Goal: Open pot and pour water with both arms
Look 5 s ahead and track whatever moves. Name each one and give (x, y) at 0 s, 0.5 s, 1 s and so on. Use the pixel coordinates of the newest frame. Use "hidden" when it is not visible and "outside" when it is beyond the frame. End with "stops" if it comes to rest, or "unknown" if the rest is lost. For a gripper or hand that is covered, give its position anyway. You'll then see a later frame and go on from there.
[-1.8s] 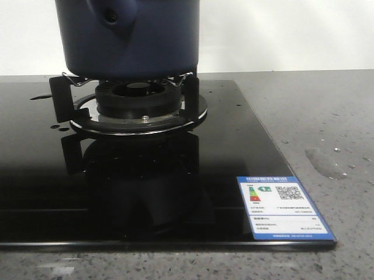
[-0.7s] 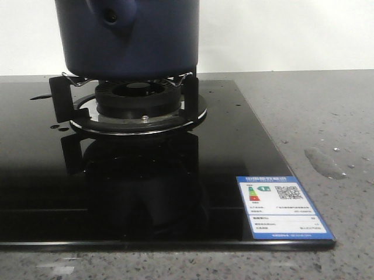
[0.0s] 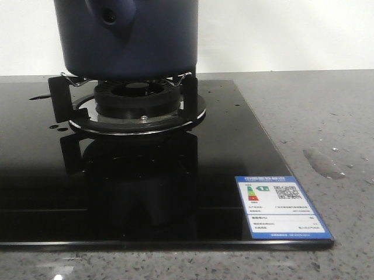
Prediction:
light blue bowl: hidden hidden hidden hidden hidden (342, 91) (344, 101) (345, 111) stops

